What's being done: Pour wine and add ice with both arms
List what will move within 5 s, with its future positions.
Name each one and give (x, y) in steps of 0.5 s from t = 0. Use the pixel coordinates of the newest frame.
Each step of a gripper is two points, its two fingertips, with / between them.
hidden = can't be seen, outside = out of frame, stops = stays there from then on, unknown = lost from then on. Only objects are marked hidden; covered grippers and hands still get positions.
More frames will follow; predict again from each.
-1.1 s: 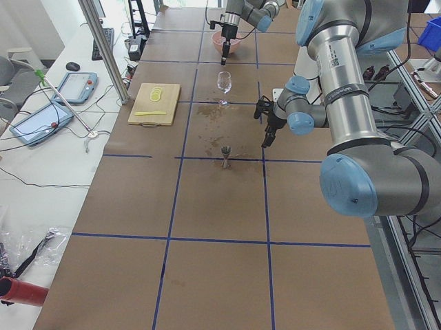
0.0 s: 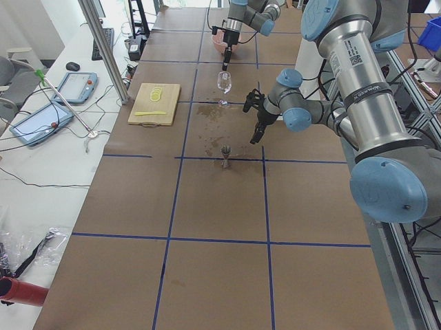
robot's left gripper: (250, 143)/(256, 128) (245, 141)/(251, 127) (230, 140)/(239, 127) (204, 148)/(216, 135) (188, 163)/(199, 146) (170, 181)/(181, 162) (169, 190)/(179, 169) (177, 205)/(186, 183) (192, 226)/(197, 202) stops
robot's right gripper: (225, 71)/(224, 70) (226, 69)/(225, 68) (227, 60)/(227, 58) (217, 47)/(219, 42) (212, 40)/(212, 32) (209, 29)/(208, 21) (209, 15)/(207, 8) (210, 6)/(208, 0) (212, 6)/(211, 0) stops

